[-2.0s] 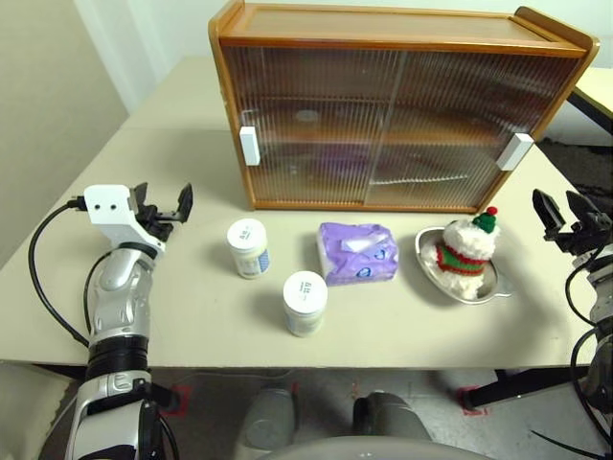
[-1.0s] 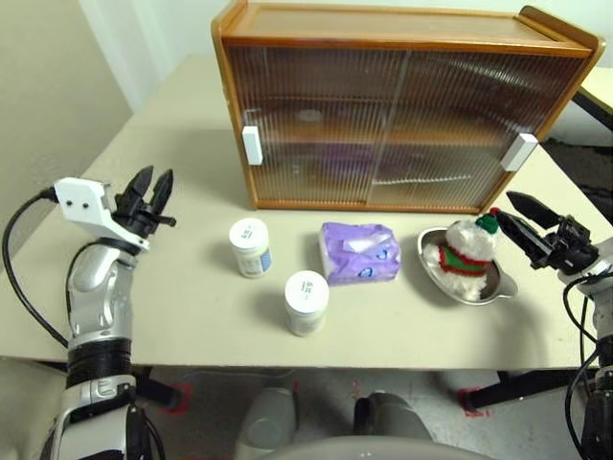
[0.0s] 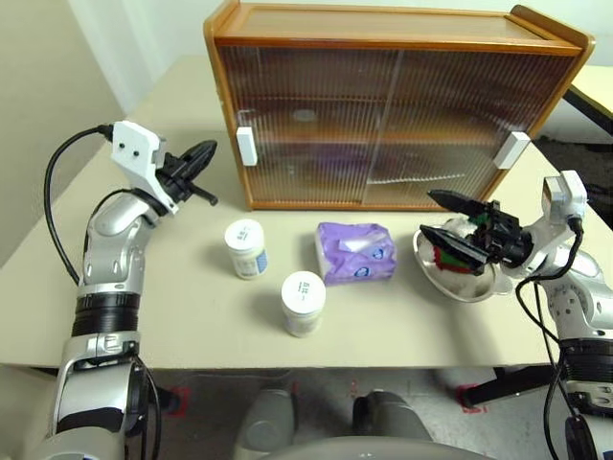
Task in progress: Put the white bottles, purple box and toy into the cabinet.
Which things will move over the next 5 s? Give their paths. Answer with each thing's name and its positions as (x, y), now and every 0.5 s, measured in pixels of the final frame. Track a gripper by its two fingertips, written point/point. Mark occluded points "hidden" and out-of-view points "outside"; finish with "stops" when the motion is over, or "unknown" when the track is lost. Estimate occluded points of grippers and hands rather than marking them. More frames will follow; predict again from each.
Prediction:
ribbed glass sliding door: (309, 128) (304, 129) (303, 129) (306, 129) (331, 129) (355, 128) (380, 127) (392, 126) (387, 123) (385, 123) (402, 124)
white bottle with blue label: (246, 249) (243, 251) (243, 251) (241, 251) (238, 253) (233, 256) (228, 259) (221, 261) (212, 263) (208, 263) (221, 257)
white bottle with blue label: (303, 304) (301, 305) (300, 305) (299, 305) (297, 306) (292, 307) (287, 308) (282, 310) (275, 310) (273, 309) (282, 306)
purple tissue pack: (355, 253) (351, 252) (351, 252) (349, 252) (347, 252) (342, 252) (336, 252) (330, 252) (322, 251) (320, 250) (331, 250)
left gripper: (214, 141)/(216, 143) (222, 139)/(225, 142) (224, 144)/(227, 146) (233, 143)/(235, 145) (257, 142)/(259, 145) (282, 143)/(283, 146) (306, 144)/(308, 147) (320, 141)/(322, 144) (318, 135)/(320, 138) (234, 119)/(260, 142) (174, 137)/(209, 150)
right gripper: (420, 226)/(428, 193) (407, 229)/(418, 195) (406, 229)/(415, 194) (399, 231)/(407, 195) (396, 228)/(406, 193) (396, 222)/(410, 190) (397, 217)/(413, 187) (399, 217)/(417, 187) (402, 221)/(419, 191) (395, 218)/(409, 189) (391, 218)/(402, 189)

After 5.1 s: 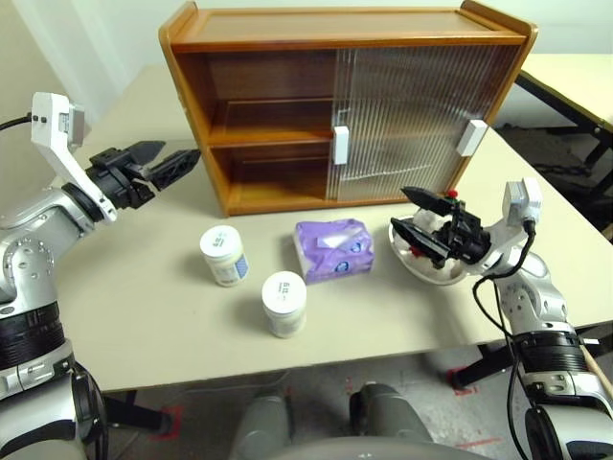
white bottle with blue label: (224, 256) (219, 259) (220, 260) (221, 260) (219, 260) (227, 246) (235, 232) (246, 213) (264, 197) (283, 181) (277, 171)
left gripper: (165, 143)/(200, 152) (183, 190)/(209, 210) (188, 232)/(211, 264) (209, 251)/(228, 282) (220, 257)/(241, 287) (227, 246)/(249, 272) (234, 234)/(256, 257) (244, 218)/(266, 238) (257, 203)/(281, 220) (270, 189)/(295, 202) (264, 179)/(289, 190)
right gripper: (391, 218)/(401, 189) (389, 221)/(400, 190) (387, 223)/(397, 192) (385, 220)/(397, 189) (386, 221)/(397, 192) (386, 222)/(397, 192) (385, 223)/(396, 193) (385, 224)/(396, 194) (382, 227)/(394, 195) stops

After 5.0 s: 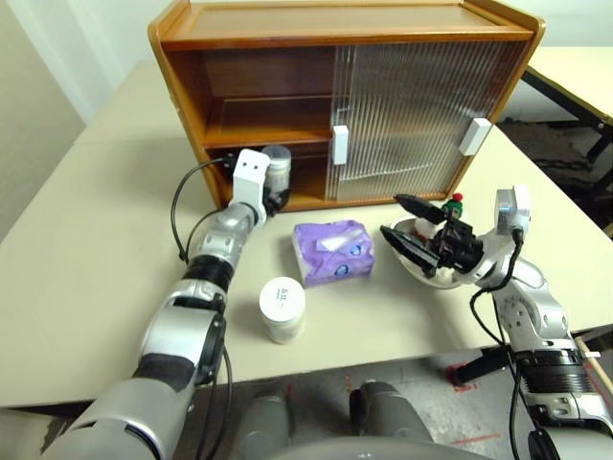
white bottle with blue label: (277, 171) (277, 170) (281, 170) (281, 169) (282, 169) (286, 168) (287, 167) (287, 166) (288, 165) (293, 164) (297, 162)
left gripper: (264, 179)/(289, 190) (264, 177)/(289, 186) (260, 177)/(300, 186) (256, 179)/(295, 187) (244, 185)/(277, 191) (255, 174)/(266, 178) (268, 169)/(273, 171) (268, 166)/(273, 168) (269, 166)/(273, 168) (275, 166)/(279, 168) (283, 166)/(287, 168)
right gripper: (380, 226)/(394, 196) (363, 225)/(381, 194) (361, 225)/(378, 195) (358, 226)/(376, 196) (351, 230)/(367, 198) (350, 232)/(366, 201) stops

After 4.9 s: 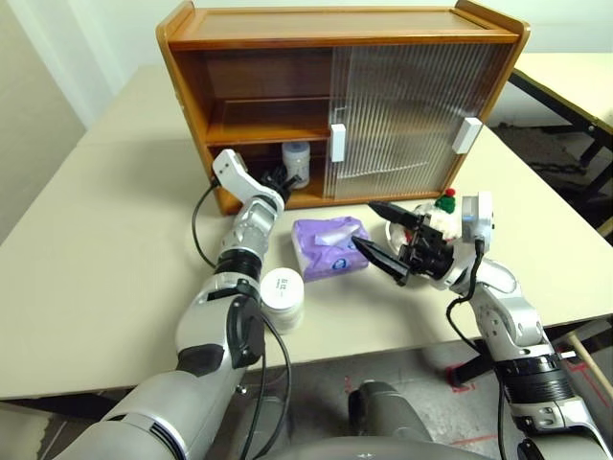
white bottle with blue label: (296, 163) (299, 161) (299, 161) (303, 160) (306, 160) stops
white bottle with blue label: (283, 301) (280, 306) (278, 307) (280, 307) (281, 307) (283, 307) (283, 307) (283, 304) (275, 289) (263, 239) (262, 183)
left gripper: (281, 165)/(284, 167) (287, 171)/(292, 173) (265, 182)/(279, 184) (235, 208)/(260, 226) (239, 256)/(248, 302) (261, 280)/(263, 332) (274, 291)/(274, 343) (283, 291)/(284, 339) (274, 284)/(280, 322) (258, 242)/(274, 265) (251, 190)/(277, 205)
right gripper: (351, 237)/(368, 203) (348, 237)/(364, 204) (345, 237)/(361, 204) (351, 240)/(364, 205) (358, 241)/(369, 205) (359, 241)/(370, 205) (359, 232)/(373, 198) (359, 232)/(372, 199) (358, 235)/(371, 201) (353, 230)/(370, 196) (347, 221)/(368, 190)

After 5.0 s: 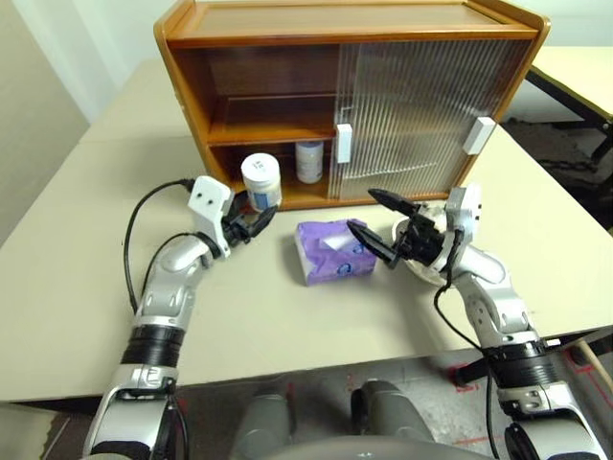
ribbed glass sliding door: (411, 121) (414, 121) (416, 121) (419, 122) (419, 122) (418, 123) (417, 123) (410, 122) (398, 120) (401, 120) (422, 123)
white bottle with blue label: (262, 183) (267, 176) (271, 167) (267, 166) (269, 166) (274, 167) (276, 167) (271, 168) (261, 170) (262, 169) hidden
purple tissue pack: (335, 251) (336, 250) (337, 251) (339, 251) (340, 251) (340, 251) (339, 251) (340, 252) (343, 255) (302, 226) (278, 151)
left gripper: (251, 190)/(277, 205) (256, 185)/(283, 195) (260, 176)/(286, 184) (255, 175)/(284, 182) (250, 179)/(290, 187) (258, 198)/(294, 208) (267, 218)/(298, 222) (291, 245)/(308, 241) (306, 249)/(313, 241) (270, 217)/(275, 210) (237, 146)/(239, 138)
right gripper: (347, 221)/(368, 190) (338, 225)/(358, 194) (333, 227)/(353, 194) (334, 228)/(353, 196) (336, 227)/(355, 194) (347, 211)/(366, 181) (363, 187)/(385, 161) (370, 182)/(396, 156) (371, 187)/(397, 160) (369, 184)/(391, 155) (367, 185)/(384, 153)

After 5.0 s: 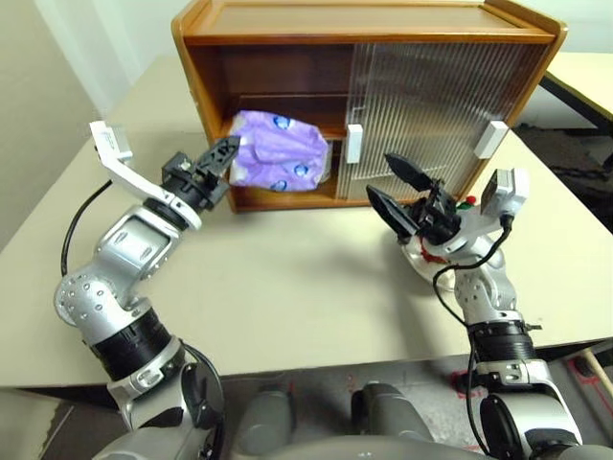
ribbed glass sliding door: (422, 123) (436, 126) (436, 125) (437, 125) (436, 125) (436, 125) (432, 123) (419, 122) (420, 123) (407, 120) (405, 120)
white bottle with blue label: (318, 159) (329, 160) (329, 159) (328, 159) (327, 159) (327, 159) (325, 159) (313, 159) (315, 159) (306, 160) (306, 160)
white bottle with blue label: hidden (291, 166) (290, 166) (290, 165) (289, 165) (288, 166) (285, 166) (275, 168) hidden (267, 169) (267, 169)
purple tissue pack: (278, 151) (270, 109) (295, 108) (305, 104) (309, 104) (312, 103) (299, 94) (284, 93) (286, 93) (275, 95) (275, 95)
left gripper: (237, 146)/(239, 138) (224, 105)/(225, 97) (258, 105)/(257, 96) (274, 109)/(271, 101) (291, 118)/(293, 114) (307, 127)/(314, 128) (289, 109)/(295, 110) (301, 119)/(318, 124) (365, 144)/(370, 147) (377, 146)/(382, 149) (353, 144)/(357, 147)
right gripper: (367, 185)/(384, 153) (366, 186)/(385, 155) (368, 185)/(387, 154) (365, 185)/(387, 155) (362, 187)/(383, 157) (359, 190)/(379, 159) (362, 191)/(382, 162) (364, 190)/(385, 160) (371, 188)/(393, 158) (376, 192)/(398, 162) (374, 195)/(397, 166)

